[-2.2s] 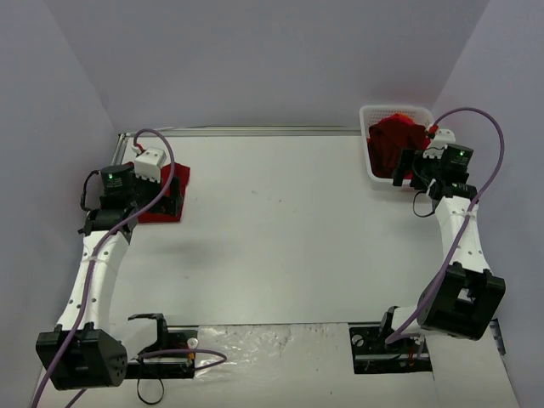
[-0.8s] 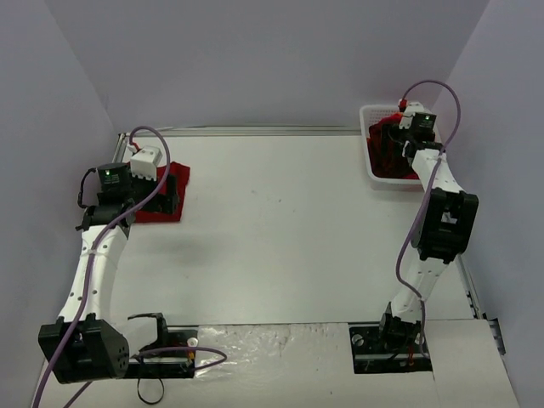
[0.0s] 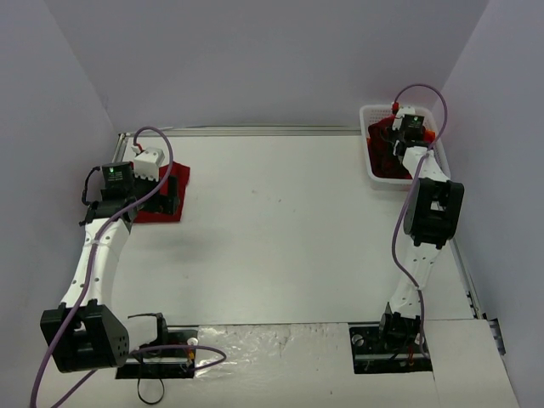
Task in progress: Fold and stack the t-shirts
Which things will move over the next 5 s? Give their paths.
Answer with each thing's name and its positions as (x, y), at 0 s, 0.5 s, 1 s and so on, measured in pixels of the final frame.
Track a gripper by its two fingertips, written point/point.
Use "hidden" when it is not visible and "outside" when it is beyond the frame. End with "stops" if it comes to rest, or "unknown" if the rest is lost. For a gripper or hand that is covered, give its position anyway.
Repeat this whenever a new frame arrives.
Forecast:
dark maroon t-shirt: (394, 150) (397, 145) (397, 132) (359, 123) (321, 171) (288, 215) (284, 226) (284, 226) (284, 226) (284, 226) (296, 209)
right gripper: (391, 136)/(391, 145) (399, 124)/(399, 129) (401, 103)/(401, 108) (354, 100)/(356, 108) (317, 149)/(321, 163) (285, 192)/(292, 213) (282, 204)/(300, 224) (277, 216)/(298, 233) (274, 230)/(290, 239) (278, 224)/(283, 227) (310, 175)/(314, 178)

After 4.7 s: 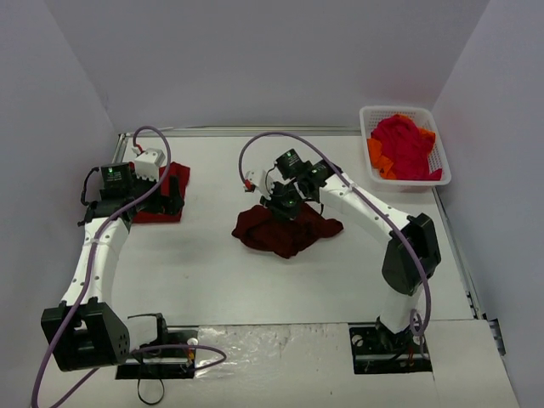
dark maroon t-shirt: (285, 225) (301, 202) (313, 193) (312, 198) (303, 205) (296, 211) (288, 217) stops
left gripper: (178, 191)/(175, 213) (177, 192)/(174, 214) (177, 192)/(174, 214) (183, 191)/(179, 213) (199, 193)/(192, 217) (220, 199)/(210, 225) (241, 204)/(229, 234) (275, 257)/(248, 269) (293, 269)/(260, 275) (301, 269)/(269, 276) (308, 277)/(275, 285)
right gripper: (276, 215)/(280, 218) (327, 156)/(330, 160) (356, 134)/(359, 139) (343, 148)/(347, 152) (327, 156)/(333, 165) (330, 159)/(341, 176) (333, 162)/(348, 188) (355, 162)/(366, 192) (363, 163)/(371, 194) (363, 166)/(371, 197) (363, 169)/(370, 200)

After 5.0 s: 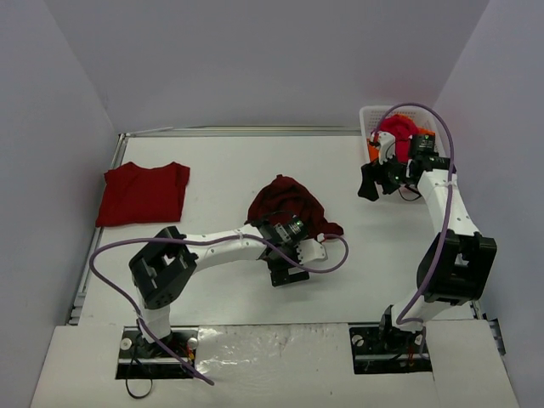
dark maroon t-shirt: (287, 218) (287, 218) (287, 217) (284, 216) (282, 216) (284, 209) (287, 195) (290, 181) (286, 198) (282, 214) (282, 215)
left gripper: (308, 277)/(275, 285) (289, 272)/(272, 277) (267, 267)/(262, 269) (229, 257)/(224, 259) (212, 253)/(208, 255) (209, 247)/(205, 248) (203, 234)/(198, 236) (196, 222)/(192, 224) (200, 222)/(195, 224) stops
right gripper: (363, 169)/(370, 200) (362, 169)/(369, 199) (358, 165)/(364, 195) (329, 157)/(329, 187) (307, 160)/(303, 188) (305, 157)/(302, 181) (314, 152)/(313, 166) (322, 146)/(324, 152) (314, 162)/(321, 178) (307, 184)/(318, 210) (307, 194)/(317, 220)

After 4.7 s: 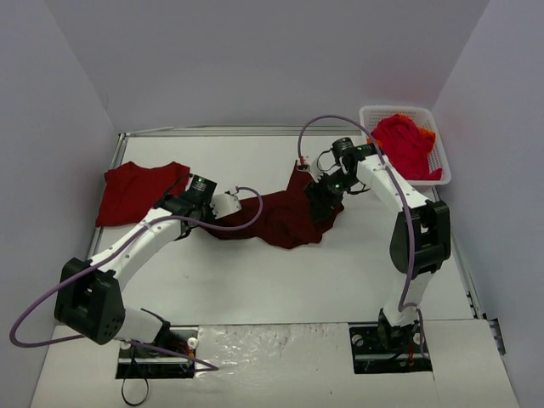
dark maroon t-shirt: (282, 214) (282, 215) (282, 215) (282, 216) (282, 216) (282, 216) (282, 216) (274, 197) (262, 174) (269, 189) (279, 208)
left gripper: (202, 224)/(198, 226) (201, 225)/(197, 228) (200, 226)/(196, 229) (199, 228)/(195, 230) (199, 228)/(195, 230) (199, 228)/(195, 231) (199, 229)/(195, 231) (187, 205)/(184, 208) (177, 155)/(174, 159) (172, 175)/(169, 179) (168, 204)/(165, 208)
right gripper: (308, 195)/(319, 222) (306, 194)/(316, 220) (304, 193)/(314, 218) (302, 192)/(311, 216) (305, 200)/(309, 213) (305, 210)/(309, 217) (305, 217)/(309, 220) (322, 168)/(326, 172) (351, 132)/(355, 137) (363, 151)/(366, 156) (372, 176)/(374, 181)

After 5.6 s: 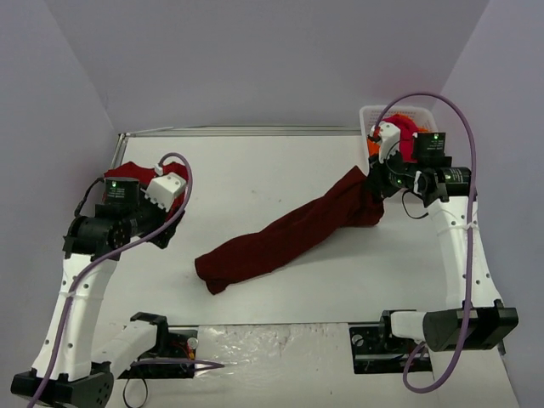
dark maroon t-shirt: (293, 232) (295, 235) (295, 235) (295, 235) (295, 236) (295, 232) (294, 224) (293, 216) (295, 190) (297, 162) (289, 189)
left gripper: (179, 218)/(163, 247) (202, 216)/(193, 249) (213, 217)/(203, 252) (214, 223)/(201, 258) (214, 232)/(201, 262) (211, 231)/(200, 253) (207, 219)/(200, 233) (203, 206)/(199, 213) (185, 181)/(182, 186) (161, 152)/(159, 158) (151, 139)/(149, 145)
right gripper: (371, 190)/(374, 195) (365, 189)/(368, 194) (363, 188)/(366, 193) (361, 188)/(365, 193) (360, 189)/(363, 194) (358, 185)/(362, 190) (357, 175)/(361, 180) (356, 165)/(360, 169) (369, 147)/(372, 152) (386, 129)/(389, 135) (395, 128)/(398, 134)

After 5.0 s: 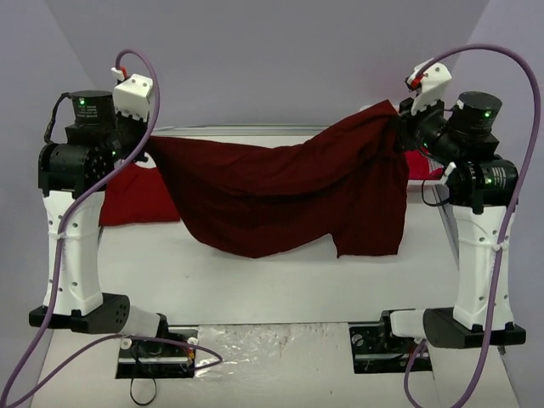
dark maroon t-shirt: (289, 189) (289, 186) (287, 123) (275, 202) (270, 214) (270, 214) (270, 214) (270, 214) (269, 214) (264, 213) (264, 216)
left gripper: (150, 139)/(147, 145) (175, 144)/(171, 148) (159, 123)/(157, 129) (175, 221)/(170, 228) (203, 219)/(189, 239) (204, 221)/(194, 234) (205, 222)/(198, 231) (204, 224)/(197, 232) (202, 227)/(196, 234) (198, 230)/(192, 236) (193, 242)/(187, 247)
right gripper: (398, 129)/(400, 135) (362, 118)/(365, 123) (378, 98)/(382, 108) (359, 192)/(369, 224) (352, 184)/(362, 216) (340, 202)/(349, 230) (332, 217)/(340, 241) (336, 224)/(343, 244) (343, 237)/(346, 240) (351, 226)/(354, 229) (357, 237)/(360, 241)

